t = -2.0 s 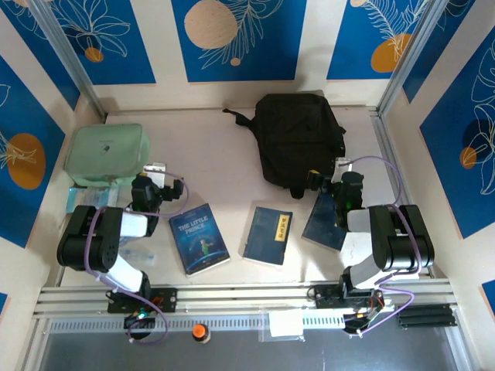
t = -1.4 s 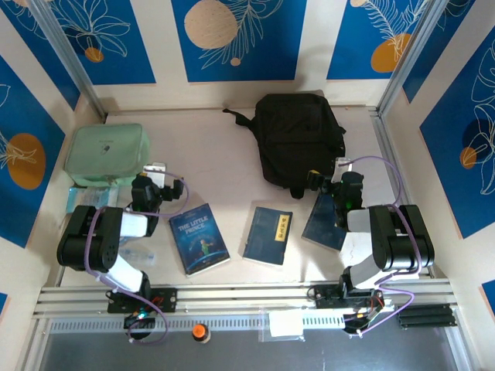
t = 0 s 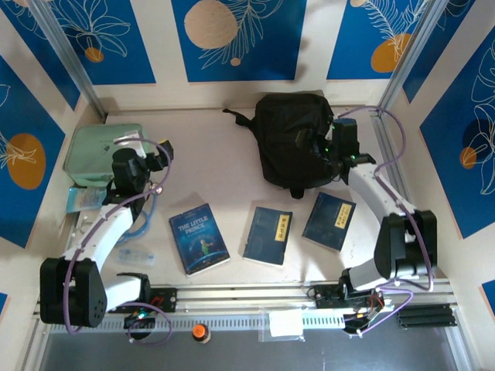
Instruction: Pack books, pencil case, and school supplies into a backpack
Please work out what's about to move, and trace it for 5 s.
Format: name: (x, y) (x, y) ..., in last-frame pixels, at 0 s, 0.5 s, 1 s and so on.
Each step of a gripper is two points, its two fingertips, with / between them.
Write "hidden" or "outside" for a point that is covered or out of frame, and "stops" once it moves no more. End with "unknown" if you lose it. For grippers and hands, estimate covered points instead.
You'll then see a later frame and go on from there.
black backpack: (299, 141) (299, 141) (271, 148) (245, 153) (245, 153) (243, 153) stops
left gripper: (166, 141)/(160, 160) (182, 152)/(175, 168) (183, 154)/(176, 169) (196, 157)/(189, 172) (249, 164)/(239, 175) (242, 164)/(233, 174) (234, 165)/(227, 173) (256, 165)/(249, 178) (263, 168)/(258, 180) (261, 171)/(258, 178) (261, 173)/(259, 177)
right gripper: (299, 134)/(304, 151) (274, 138)/(282, 148) (235, 158)/(242, 163) (216, 157)/(222, 163) (292, 142)/(295, 158) (277, 158)/(283, 170) (263, 173)/(271, 182) (263, 180)/(268, 185) stops

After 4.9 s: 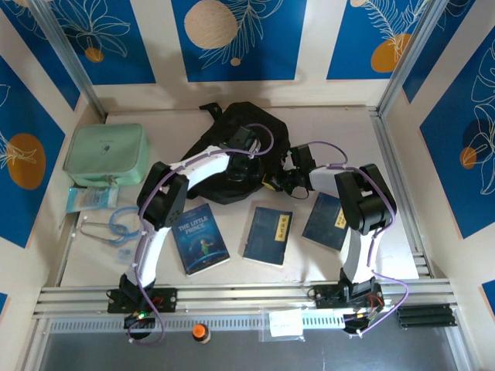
black backpack: (240, 153) (240, 153) (240, 152) (239, 150) (240, 146) (242, 145) (249, 148) (251, 148) (248, 148) stops
left gripper: (261, 173)/(259, 177) (260, 174)/(259, 177) (255, 176)/(253, 179) (241, 184)/(239, 187) (226, 188)/(224, 190) (217, 189)/(215, 191) (242, 179)/(237, 186) (253, 179)/(246, 188) (254, 184)/(248, 190) (254, 188)/(249, 192) (252, 188)/(247, 192)
right gripper: (263, 182)/(266, 185) (263, 182)/(266, 185) (262, 181)/(265, 184) (262, 177)/(265, 180) (263, 169)/(266, 173) (265, 165)/(269, 170) (271, 162)/(281, 176) (270, 172)/(279, 187) (272, 170)/(279, 180) (276, 164)/(280, 169) (283, 159)/(286, 162)

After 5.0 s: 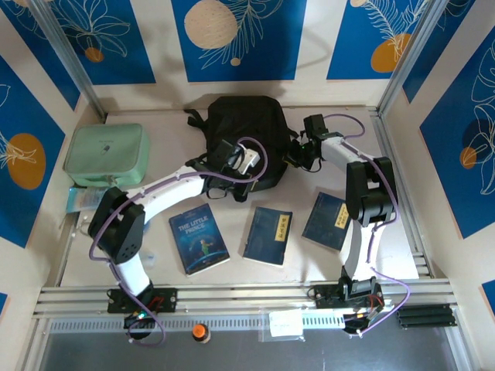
left gripper: (252, 188)/(247, 192) (232, 189)/(227, 192) (258, 192)/(252, 196) (245, 195)/(241, 199) (234, 198)/(230, 201) (230, 196)/(227, 199) (228, 195)/(225, 198) (228, 194)/(225, 197) (231, 191)/(227, 195) (237, 188)/(232, 194) (233, 192)/(228, 196)
right gripper: (283, 159)/(286, 162) (284, 156)/(288, 159) (283, 167)/(298, 185) (279, 175)/(287, 186) (275, 182)/(278, 186) (275, 182)/(278, 186) (275, 182)/(278, 187) (275, 182)/(278, 187) (273, 179)/(280, 190) (266, 177)/(277, 195) (260, 182)/(268, 194)

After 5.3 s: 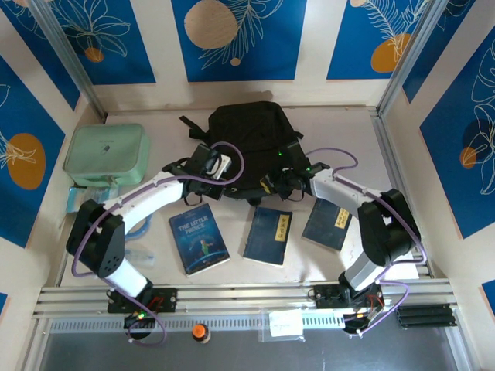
left gripper: (222, 195)/(219, 198) (219, 190)/(215, 194) (230, 191)/(224, 197) (242, 195)/(233, 201) (240, 194)/(233, 199) (238, 193)/(233, 197) (232, 193)/(229, 196) (227, 181)/(224, 184) (219, 169)/(217, 173) (201, 167)/(197, 178) (185, 180)/(179, 195)
right gripper: (261, 183)/(265, 188) (268, 177)/(271, 182) (267, 178)/(270, 182) (267, 179)/(270, 183) (267, 179)/(270, 183) (267, 179)/(270, 183) (267, 179)/(270, 183) (267, 177)/(270, 182) (267, 175)/(273, 182) (261, 172)/(275, 188) (226, 166)/(236, 178)

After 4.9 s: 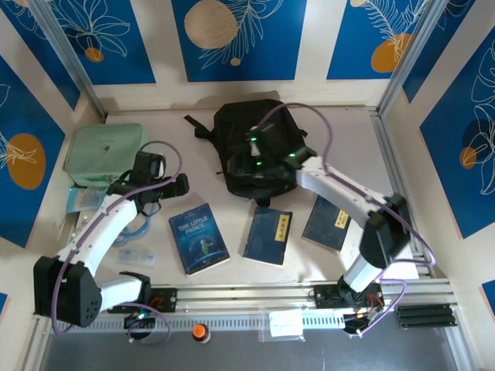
blue Little Prince book: (199, 239) (199, 237) (199, 235) (205, 218) (205, 215) (206, 214) (208, 212) (209, 207) (206, 200) (199, 163) (219, 138)
left gripper: (186, 178)/(181, 192) (181, 187)/(174, 203) (177, 196)/(166, 214) (182, 204)/(160, 229) (188, 212)/(172, 226) (189, 214)/(177, 225) (192, 210)/(182, 220) (196, 202)/(191, 208) (194, 196)/(189, 202) (189, 160)/(186, 166) (210, 139)/(206, 145)
right gripper: (229, 162)/(238, 175) (216, 184)/(225, 190) (202, 206)/(212, 206) (206, 196)/(217, 194) (212, 201)/(221, 200) (214, 202)/(223, 200) (218, 198)/(225, 198) (219, 197)/(226, 197) (221, 188)/(230, 193) (232, 157)/(246, 170) (238, 151)/(248, 171)

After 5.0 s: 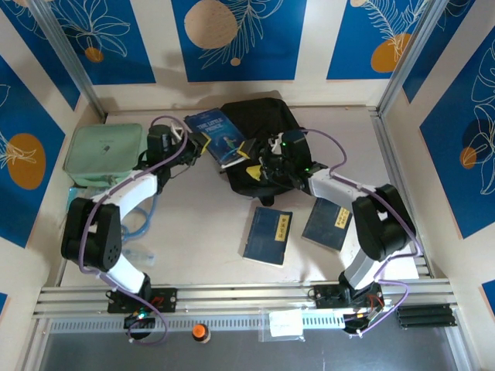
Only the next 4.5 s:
black backpack: (262, 147) (262, 147) (262, 147) (262, 147) (262, 147) (249, 150) (232, 154) (226, 156) stops
blue Little Prince book: (219, 138) (225, 129) (225, 130) (254, 132) (294, 152) (298, 150) (292, 142) (291, 142) (294, 146) (296, 151)
left gripper: (210, 139)/(206, 145) (216, 132)/(213, 138) (216, 134)/(213, 140) (227, 134)/(218, 147) (251, 150)/(241, 160) (255, 165)/(245, 174) (253, 180)/(243, 188) (252, 186)/(244, 194) stops
right gripper: (238, 151)/(248, 171) (234, 140)/(241, 161) (239, 144)/(242, 153) (266, 145)/(269, 150) (299, 159)/(302, 164) (304, 157)/(307, 161) (302, 150)/(305, 154) (303, 149)/(306, 154) (304, 153)/(307, 157) (306, 156)/(309, 161)

